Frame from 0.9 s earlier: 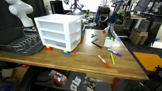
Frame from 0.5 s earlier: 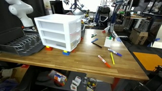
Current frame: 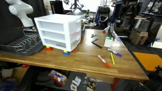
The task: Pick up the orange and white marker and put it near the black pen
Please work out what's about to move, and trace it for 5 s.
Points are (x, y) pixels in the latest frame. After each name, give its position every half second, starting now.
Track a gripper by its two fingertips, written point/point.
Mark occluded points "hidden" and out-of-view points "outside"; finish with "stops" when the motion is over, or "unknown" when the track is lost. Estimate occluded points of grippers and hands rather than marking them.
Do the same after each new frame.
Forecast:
orange and white marker: (104, 61) (104, 61) (104, 61) (104, 61) (104, 61) (104, 61) (104, 61) (104, 62) (103, 58) (97, 49) (97, 45)
gripper: (129, 24)/(118, 27) (128, 31)/(116, 35) (122, 38)/(111, 41) (112, 52)/(102, 54) (111, 57)/(102, 60) (111, 60)/(102, 63) (110, 61)/(103, 64) (106, 62)/(103, 63) (104, 60)/(103, 60) (99, 49)/(97, 49) (98, 45)/(97, 46)

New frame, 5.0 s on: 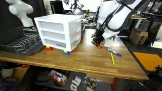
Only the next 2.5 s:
gripper: (98, 45)/(97, 46) (99, 45)/(98, 46) (98, 47)/(98, 47) (98, 43)/(96, 46) (102, 37)/(98, 41) (105, 37)/(101, 42)

